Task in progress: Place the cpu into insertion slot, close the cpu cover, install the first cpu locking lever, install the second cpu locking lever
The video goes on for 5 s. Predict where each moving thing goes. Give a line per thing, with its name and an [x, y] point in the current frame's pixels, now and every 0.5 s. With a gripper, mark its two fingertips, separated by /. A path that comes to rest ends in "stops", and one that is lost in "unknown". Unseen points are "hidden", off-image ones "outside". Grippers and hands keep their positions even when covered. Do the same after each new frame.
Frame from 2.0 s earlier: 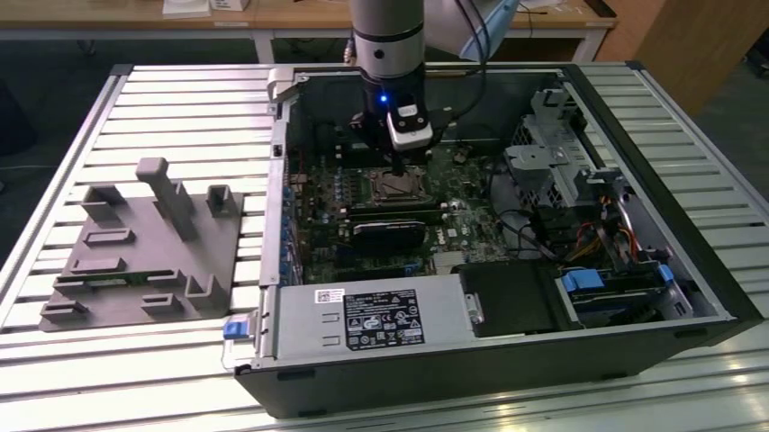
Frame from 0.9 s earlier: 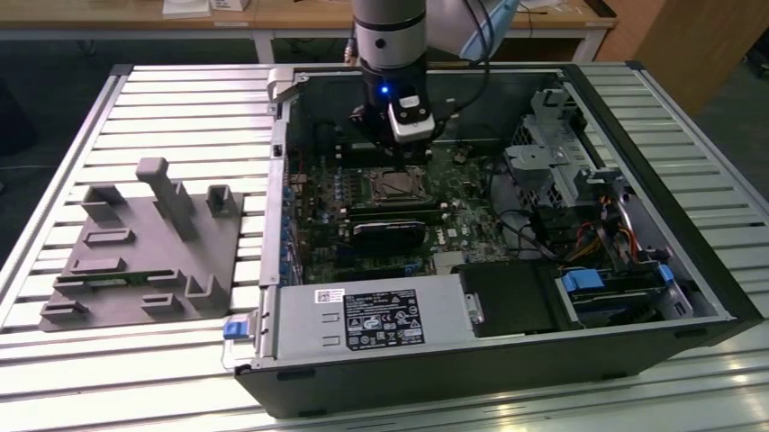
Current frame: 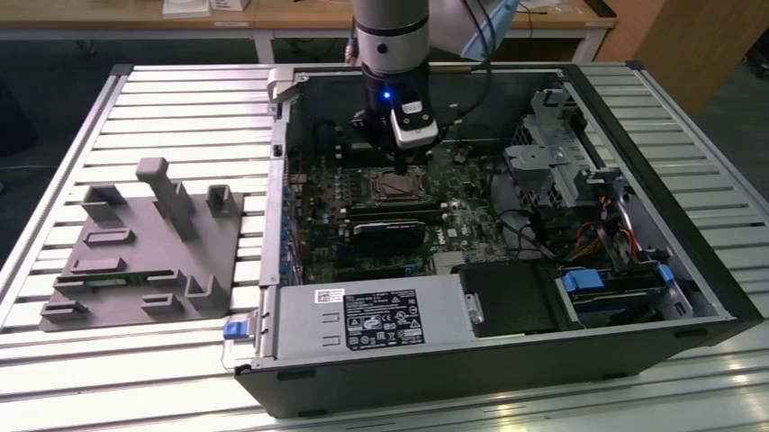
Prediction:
gripper: [403, 177]/[403, 177] [404, 181]/[404, 181] [405, 186]/[405, 186] [405, 189]/[405, 189] [405, 191]/[405, 191] [403, 196]/[403, 196] [398, 200]/[398, 200] [393, 204]/[392, 204] stops

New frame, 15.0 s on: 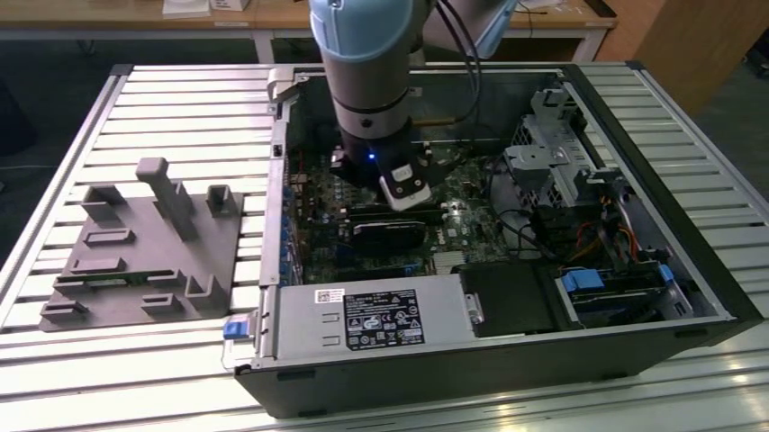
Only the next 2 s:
gripper: [386, 203]/[386, 203] [392, 200]/[391, 200] [396, 197]/[396, 197] [399, 195]/[399, 195] [401, 190]/[400, 190]

